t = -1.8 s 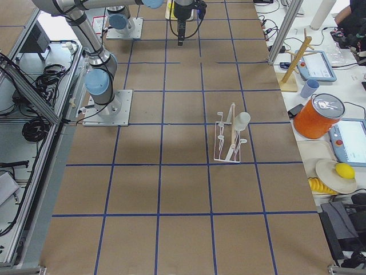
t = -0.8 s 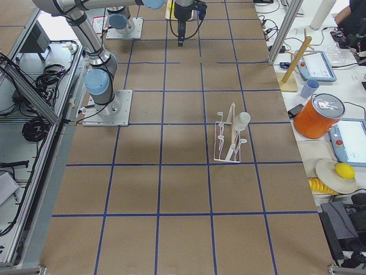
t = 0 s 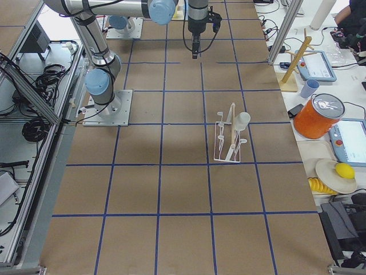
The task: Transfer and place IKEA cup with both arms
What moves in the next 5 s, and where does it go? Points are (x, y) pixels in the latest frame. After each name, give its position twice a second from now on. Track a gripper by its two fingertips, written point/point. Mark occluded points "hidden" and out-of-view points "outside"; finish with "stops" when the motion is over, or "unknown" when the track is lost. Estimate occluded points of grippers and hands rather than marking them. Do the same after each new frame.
robot's right gripper: (196, 45)/(195, 58) (211, 60)/(212, 74) (226, 69)/(229, 83) (235, 83)/(239, 98) (238, 97)/(241, 112) (244, 103)/(247, 118) (245, 107)/(248, 122) (242, 109)/(245, 124) (240, 110)/(243, 125) stops

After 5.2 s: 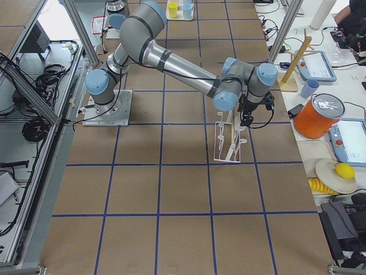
white plastic cup: (242, 121) (242, 120) (242, 119) (242, 117) (243, 115) (243, 111) (241, 94) (237, 72) (234, 53) hidden hidden
robot's right gripper: (239, 111)/(242, 125) (240, 113)/(242, 124) (240, 112)/(242, 123) (241, 111)/(243, 122) (242, 107)/(244, 118) (241, 103)/(243, 114) (240, 97)/(243, 108) (238, 73)/(241, 84) (233, 38)/(231, 50) (219, 5)/(215, 17) outside

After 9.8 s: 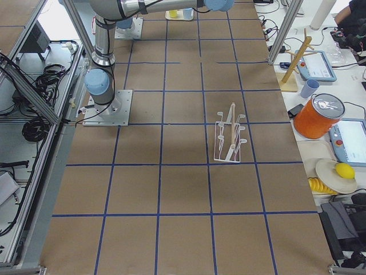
robot's right gripper: outside outside (210, 10)/(197, 22) (207, 30)/(198, 42) (202, 33)/(195, 43) (194, 39)/(187, 48) (191, 42)/(185, 52) (193, 38)/(188, 49) (190, 37)/(184, 48) (190, 40)/(184, 51) (190, 40)/(184, 51)

